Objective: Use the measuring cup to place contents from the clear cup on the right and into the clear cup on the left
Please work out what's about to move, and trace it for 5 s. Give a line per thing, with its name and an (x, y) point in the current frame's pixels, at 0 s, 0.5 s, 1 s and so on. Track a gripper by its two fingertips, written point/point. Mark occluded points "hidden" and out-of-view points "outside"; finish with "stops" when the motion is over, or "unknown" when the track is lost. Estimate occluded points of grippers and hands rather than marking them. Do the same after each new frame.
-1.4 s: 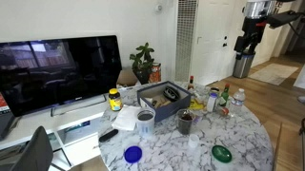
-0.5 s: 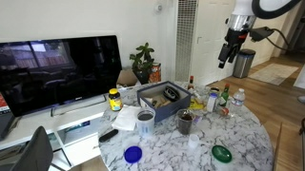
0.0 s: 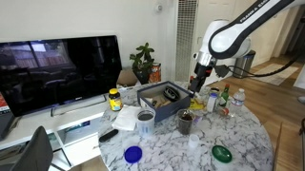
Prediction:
gripper: (197, 92)/(191, 98) (194, 92)/(189, 97) (201, 99)/(199, 103) (214, 114)/(214, 116) (213, 119)/(214, 121) (214, 135)/(216, 137) (207, 136)/(208, 139) (204, 141)/(204, 143) stops

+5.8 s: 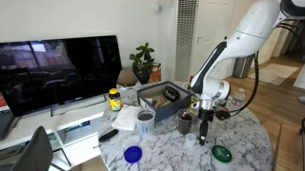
translucent white measuring scoop: (192, 140) (194, 139) (198, 137) (203, 124) (206, 113) (198, 111) (193, 111) (191, 112) (189, 113) (187, 114) (188, 116)
gripper: (202, 144)/(203, 145) (202, 144)/(202, 144) (209, 140)/(209, 140) (221, 126)/(221, 127) (218, 112)/(218, 113) (207, 110)/(207, 110) (203, 109)/(203, 109) (201, 110)/(201, 111) (199, 113)/(199, 114) (198, 114)/(198, 115) (199, 117)/(199, 117)

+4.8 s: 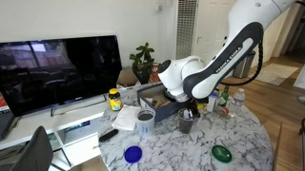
translucent white measuring scoop: (188, 114) (189, 118) (188, 117) (189, 116) (189, 115) (189, 115) (190, 114) (188, 112) (185, 110) (179, 107) (172, 105)
gripper: (198, 115)/(198, 116) (200, 119)/(200, 120) (197, 117)/(197, 117) (197, 116)/(197, 117) (197, 114)/(197, 115) (198, 114)/(198, 114) (198, 112)/(198, 112) (197, 110)/(197, 110) (195, 108)/(195, 108) (194, 108)/(194, 108) (185, 104)/(185, 104)

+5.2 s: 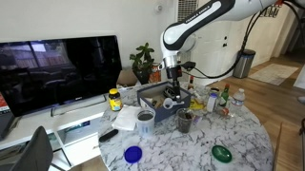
translucent white measuring scoop: (170, 104) (159, 103) (151, 103) (147, 102) (146, 101) (146, 101) (146, 101) (148, 100) (149, 100) (156, 103) (165, 111)
gripper: (180, 103)/(180, 103) (168, 102)/(168, 102) (160, 102)/(160, 102) (157, 101)/(157, 101) (152, 98)/(152, 99) (154, 98)/(154, 99) (157, 98)/(157, 99) (157, 97)/(157, 98) (157, 96)/(157, 97) (164, 100)/(164, 100) (176, 105)/(176, 106)

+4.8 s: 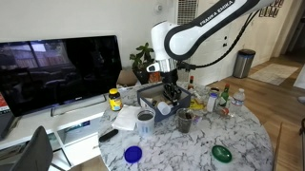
translucent white measuring scoop: (165, 108) (165, 116) (168, 144) (168, 156) (166, 157) (163, 158) (160, 160) stops
gripper: (174, 105)/(175, 105) (175, 111)/(176, 111) (180, 144)/(181, 144) (180, 152)/(181, 152) (175, 153)/(175, 153) (171, 153)/(171, 154) (169, 151)/(170, 153) (161, 136)/(166, 143) (157, 120)/(163, 130) (159, 105)/(164, 113) (169, 92)/(173, 99)

